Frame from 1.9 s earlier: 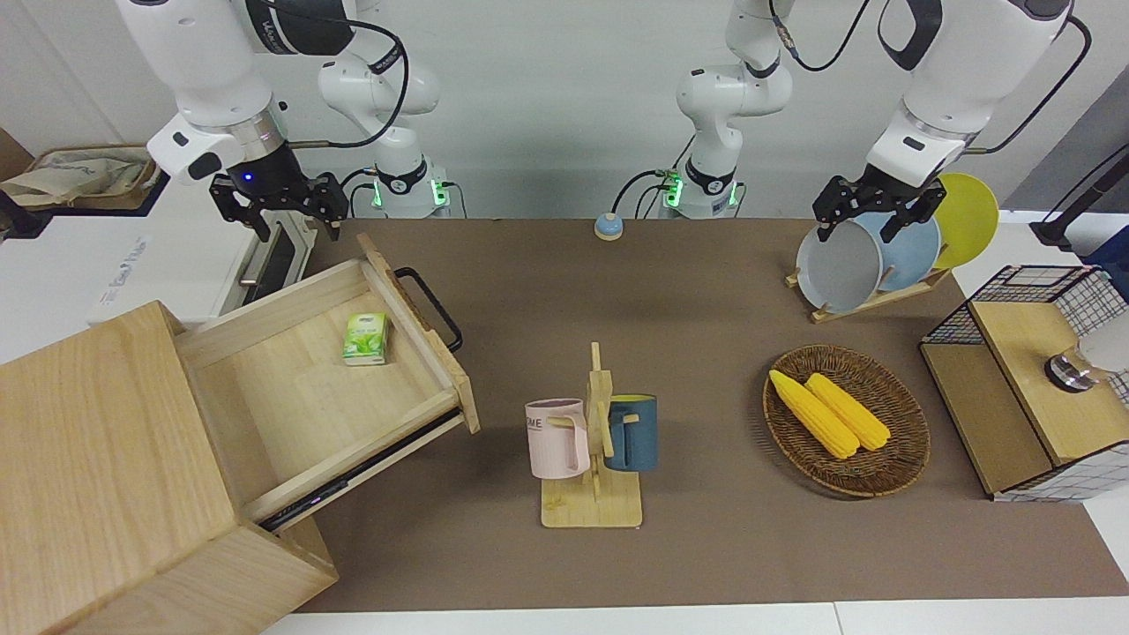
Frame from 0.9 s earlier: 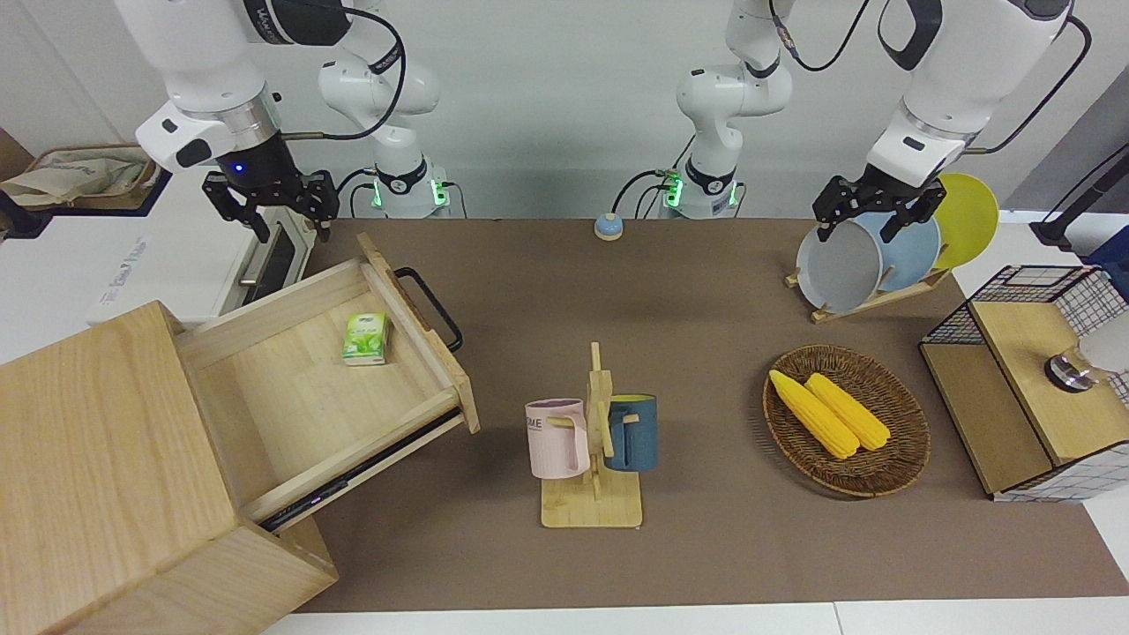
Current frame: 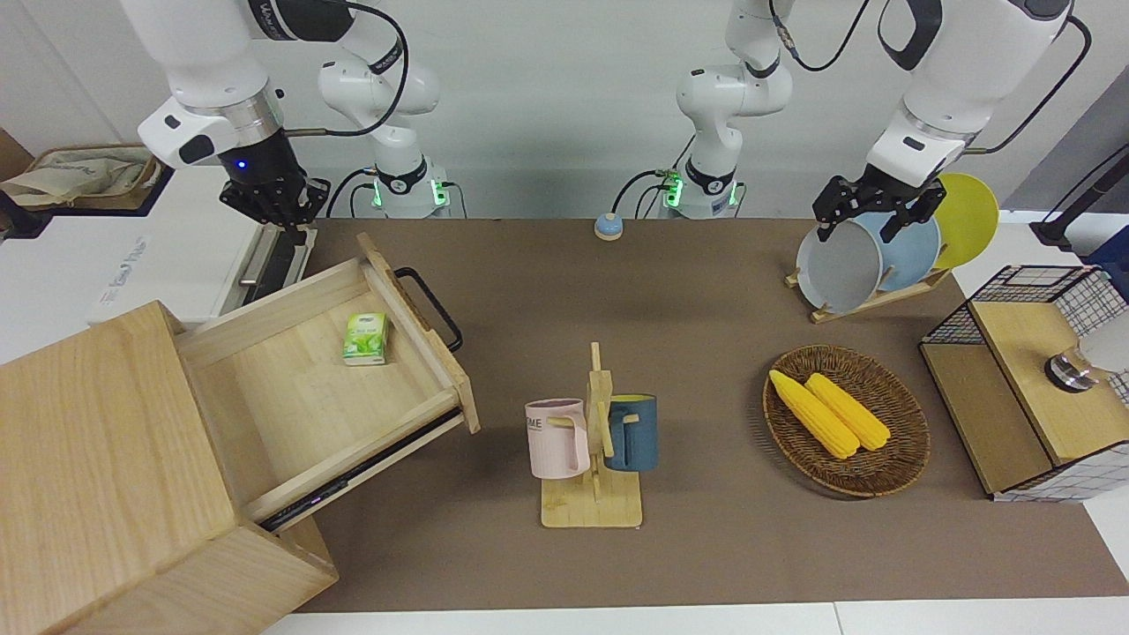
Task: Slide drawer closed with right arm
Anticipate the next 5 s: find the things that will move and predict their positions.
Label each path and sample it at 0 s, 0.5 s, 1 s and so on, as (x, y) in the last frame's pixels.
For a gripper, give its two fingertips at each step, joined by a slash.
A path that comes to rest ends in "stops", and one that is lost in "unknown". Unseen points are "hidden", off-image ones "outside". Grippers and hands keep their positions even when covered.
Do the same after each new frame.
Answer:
wooden drawer with black handle: (321, 383) (321, 383) (321, 383) (321, 383) (321, 383) (321, 383) (321, 383) (321, 383) (318, 385) (298, 395) (274, 407)
small green box: (365, 339) (365, 339) (365, 339) (365, 339) (365, 339) (365, 339) (365, 339) (365, 339) (362, 341) (343, 350) (320, 360)
left gripper: (295, 243)/(302, 242) (352, 216)/(359, 214) (444, 209)/(451, 207) (474, 241)/(479, 238) (479, 272)/(485, 269) (476, 290)/(481, 287) (473, 304)/(478, 301) (466, 314)/(471, 311) (453, 327)/(458, 323) (431, 341)/(435, 337) (408, 350)/(412, 347)

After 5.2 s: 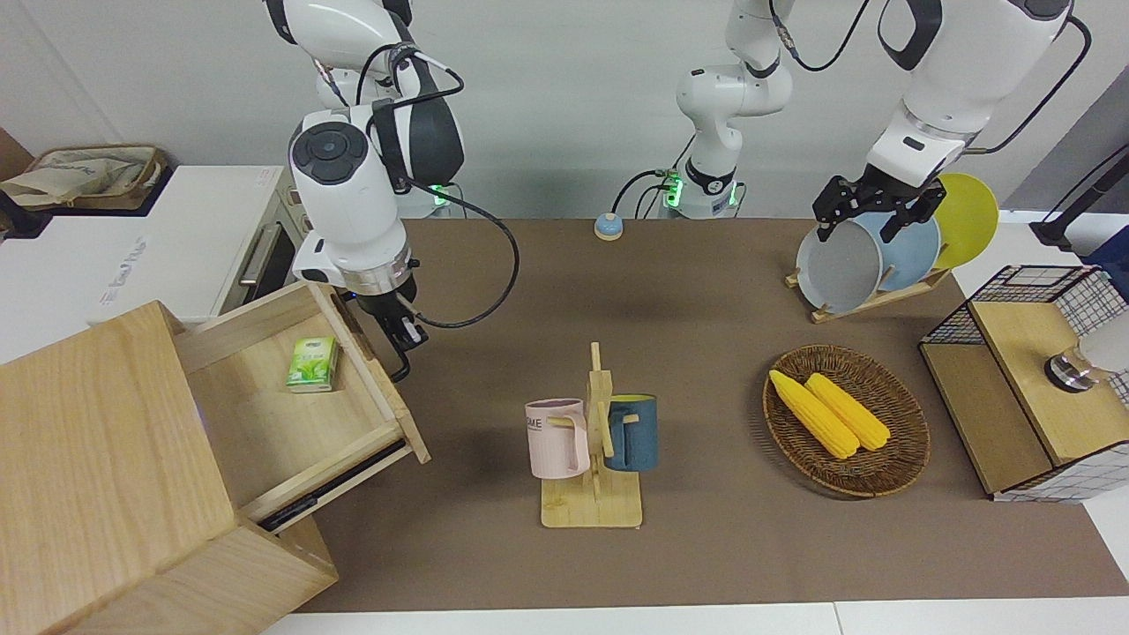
wooden drawer with black handle: (266, 411) (207, 441) (177, 456) (149, 470) (127, 480) stops
small green box: (312, 363) (253, 393) hidden hidden hidden hidden hidden hidden hidden hidden hidden
left gripper: (400, 353)/(404, 349) (341, 369)/(344, 366) (311, 377)/(314, 373) (283, 383)/(286, 380) (263, 386)/(266, 383) (261, 385)/(265, 381) (298, 386)/(303, 381) (337, 329)/(344, 326) (342, 266)/(349, 263) (327, 250)/(334, 248) (290, 247)/(305, 245)

